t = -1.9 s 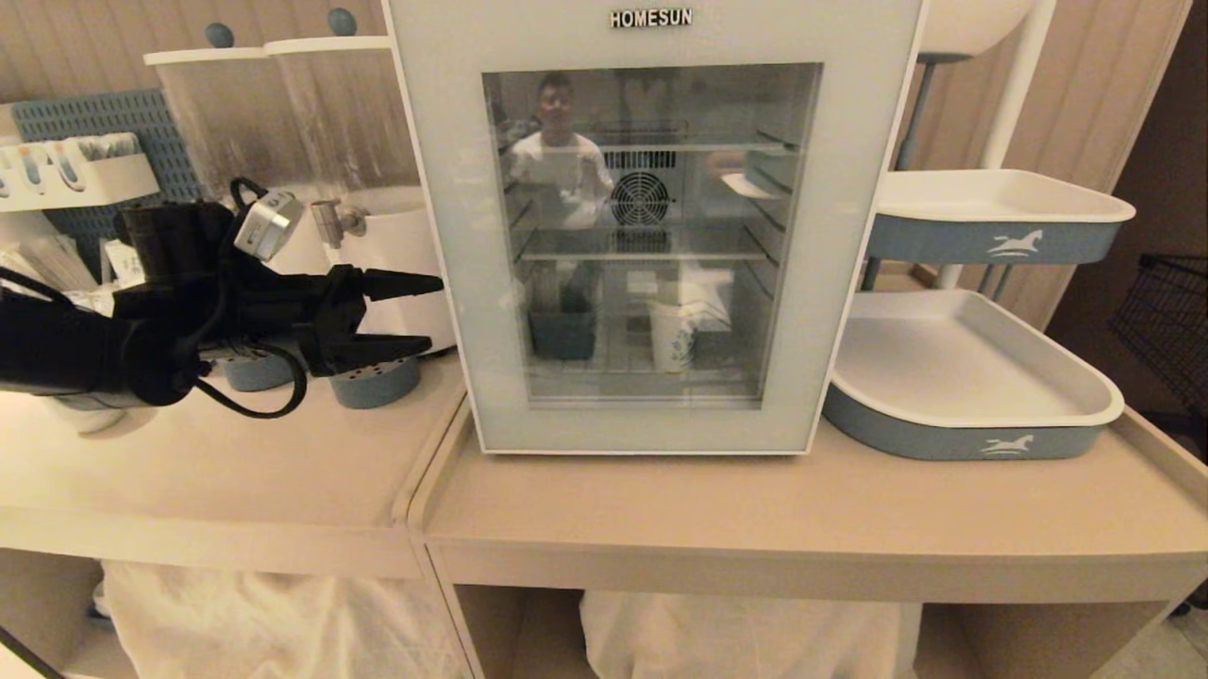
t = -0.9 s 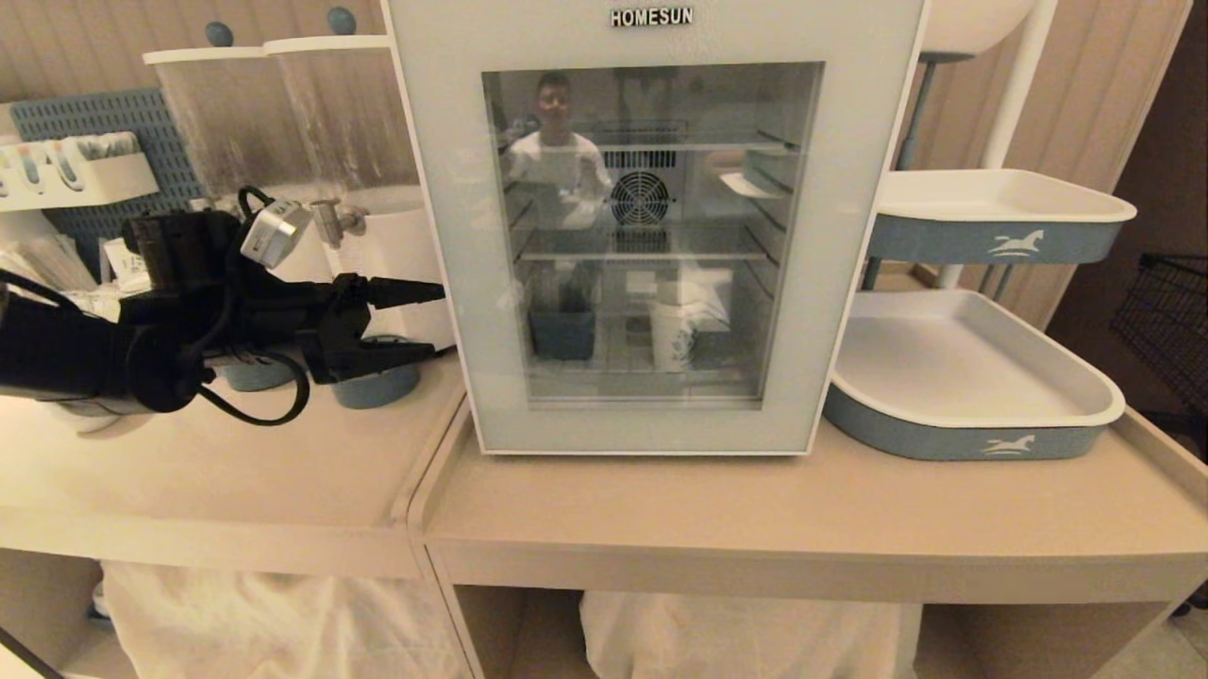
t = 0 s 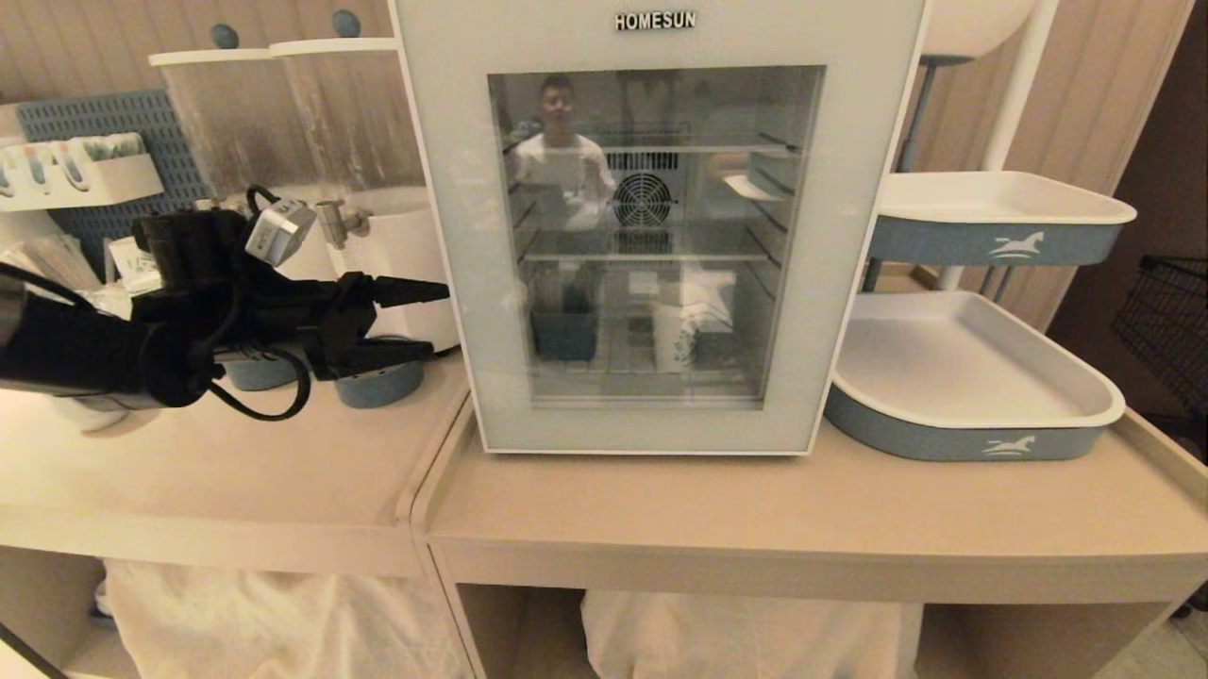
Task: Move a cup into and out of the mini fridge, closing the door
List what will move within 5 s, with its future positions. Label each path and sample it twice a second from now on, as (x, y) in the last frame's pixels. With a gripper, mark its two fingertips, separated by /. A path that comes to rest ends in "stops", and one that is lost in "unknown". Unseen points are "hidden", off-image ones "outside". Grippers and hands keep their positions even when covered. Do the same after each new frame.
robot's left gripper: (457, 288)/(440, 345) (473, 298)/(454, 354) (481, 299)/(461, 352) (479, 306)/(459, 356) (466, 312)/(446, 361) (449, 316)/(427, 365) (441, 299)/(418, 356) (455, 293)/(436, 350) (483, 307)/(463, 362) (481, 315)/(455, 374) (473, 332)/(439, 410)

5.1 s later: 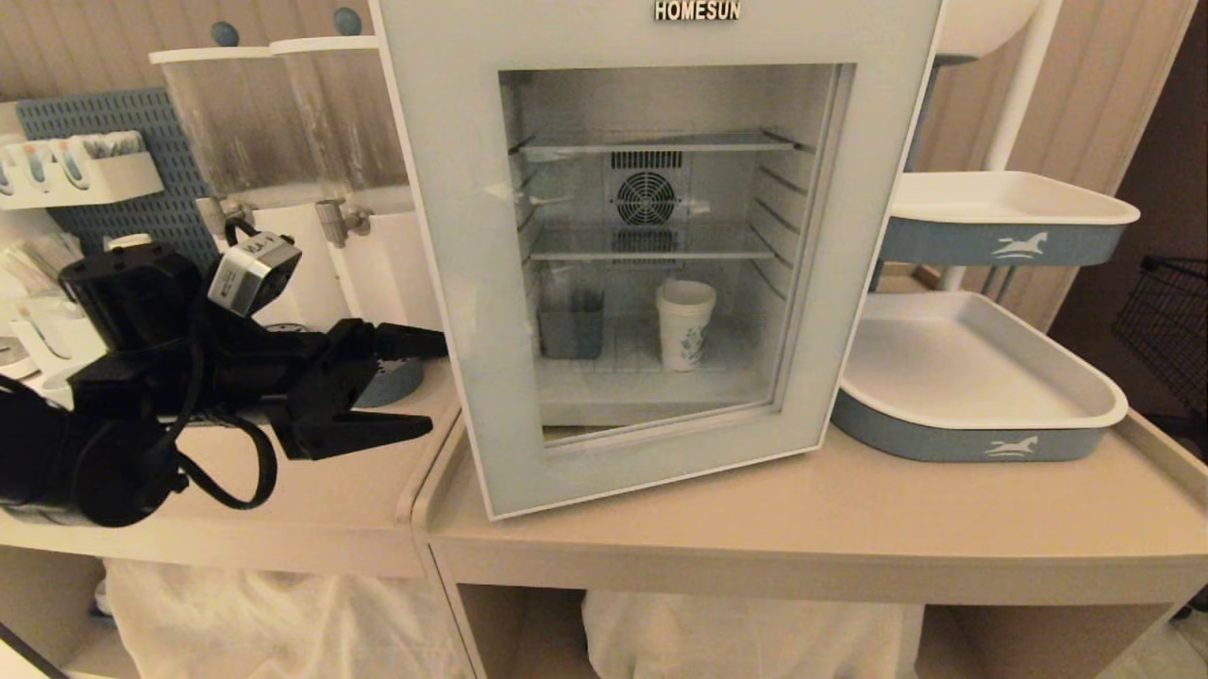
glass mini fridge door: (657, 230) (673, 260) (751, 311) (869, 311) (987, 311) (1036, 309) stops
robot's left gripper: (479, 344)/(440, 431) (518, 412)/(431, 580) (652, 585)/outside (858, 671)/outside outside (825, 551)/outside (468, 324)/(462, 399) (59, 383)/outside outside outside outside

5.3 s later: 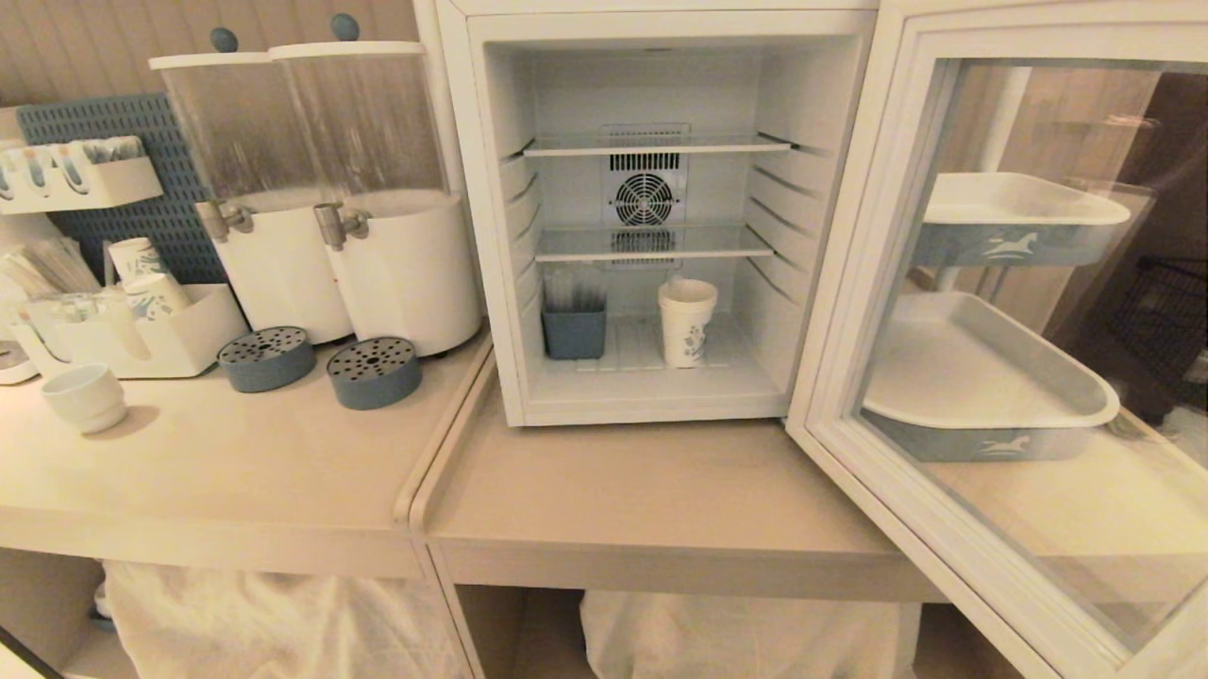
glass mini fridge door: (1038, 306) (1038, 306) (1025, 296) (1012, 280) (1033, 268) (1073, 258) (1106, 250) (1122, 249) (1136, 263) (1149, 288) (1153, 302)
tall white paper cup with blue print: (685, 323) (685, 323) (681, 309) (682, 296) (721, 290) (780, 286) (845, 285) (871, 285) (891, 294) (910, 306) (917, 311)

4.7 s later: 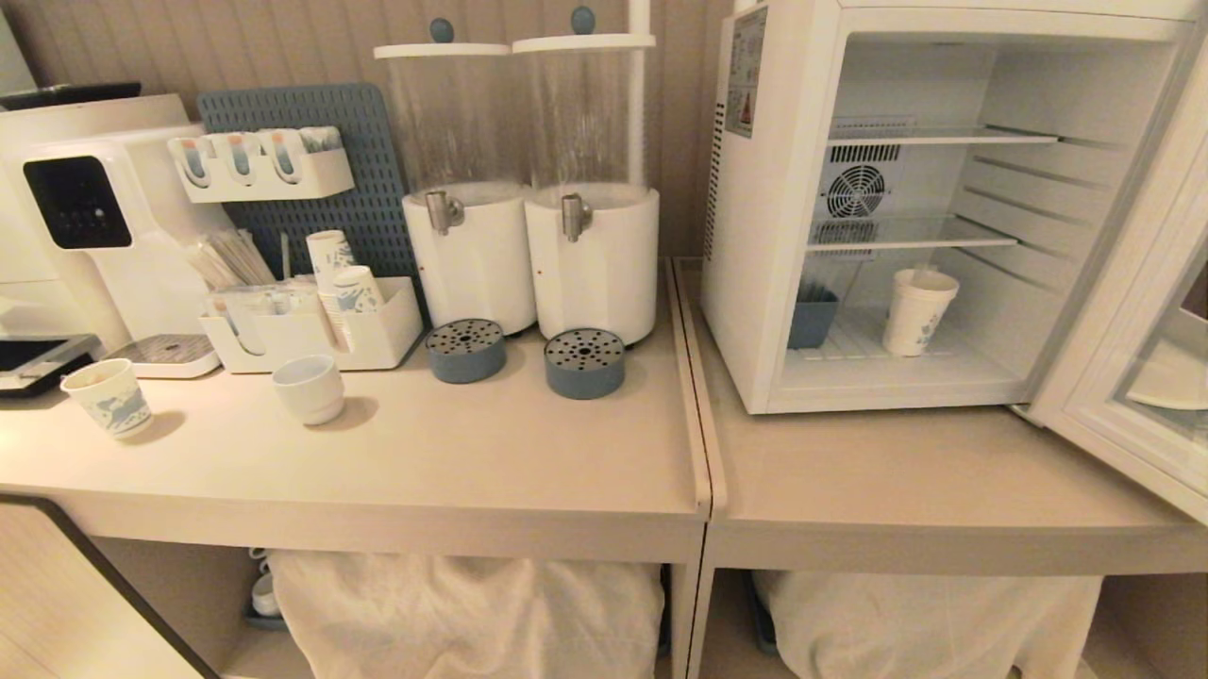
robot's right gripper: outside (986, 471)/(987, 470) outside outside (1018, 376)/(1104, 377) (924, 344)/(1010, 344) (910, 341)/(995, 343) (902, 337)/(987, 339) (893, 333)/(975, 335) (885, 335)/(966, 336) (880, 329)/(959, 330)

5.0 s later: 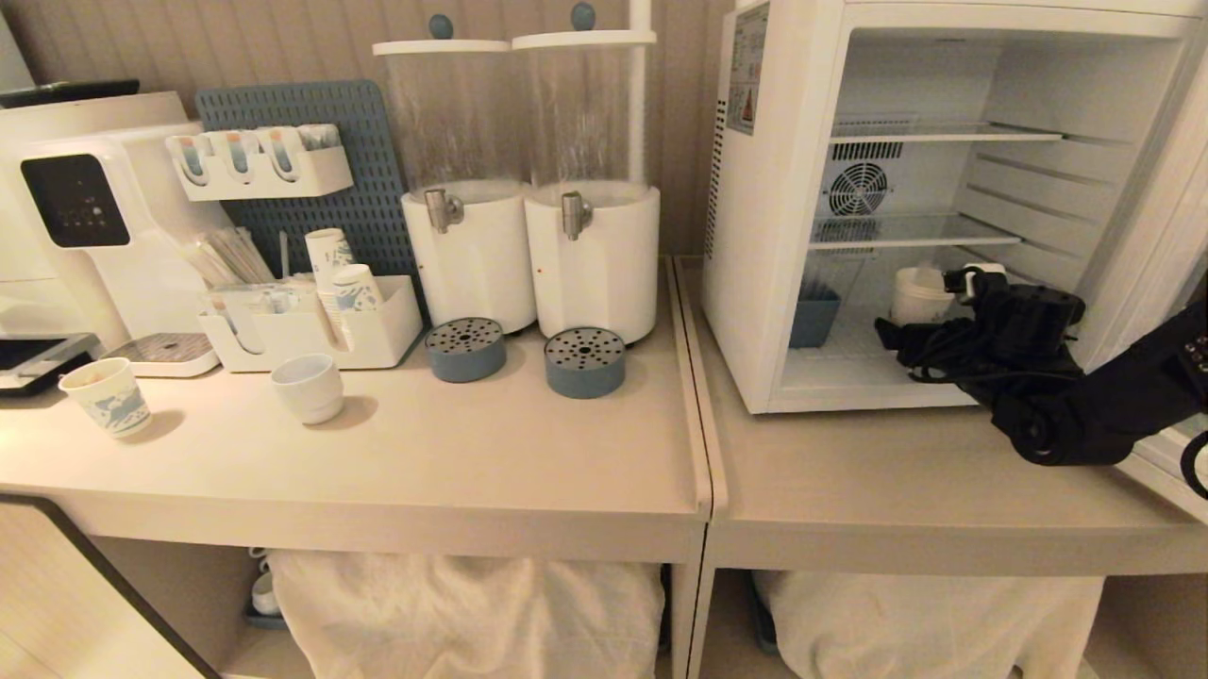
tall white paper cup with blue print: (917, 311) (927, 312) (938, 313) (946, 313) hidden hidden hidden hidden hidden hidden hidden
robot's right gripper: (880, 329)/(959, 330) (888, 329)/(944, 329) (898, 334)/(938, 334) (926, 333)/(969, 332) (1020, 322)/(1076, 321) outside outside outside outside stops

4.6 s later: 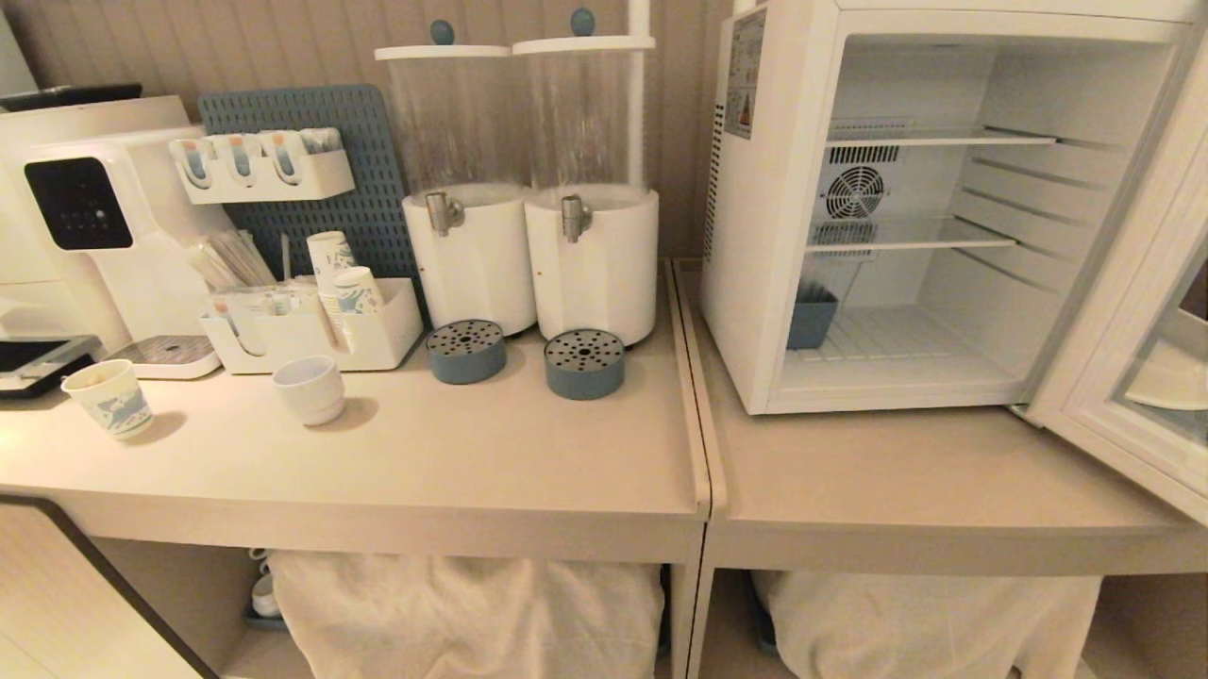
glass mini fridge door: (1153, 302) (1153, 302) (1153, 302) (1153, 302) (1159, 323) (1169, 353) (1188, 390) (1201, 400) hidden hidden hidden
robot's right gripper: outside outside outside outside outside outside outside outside outside (995, 465)/outside outside

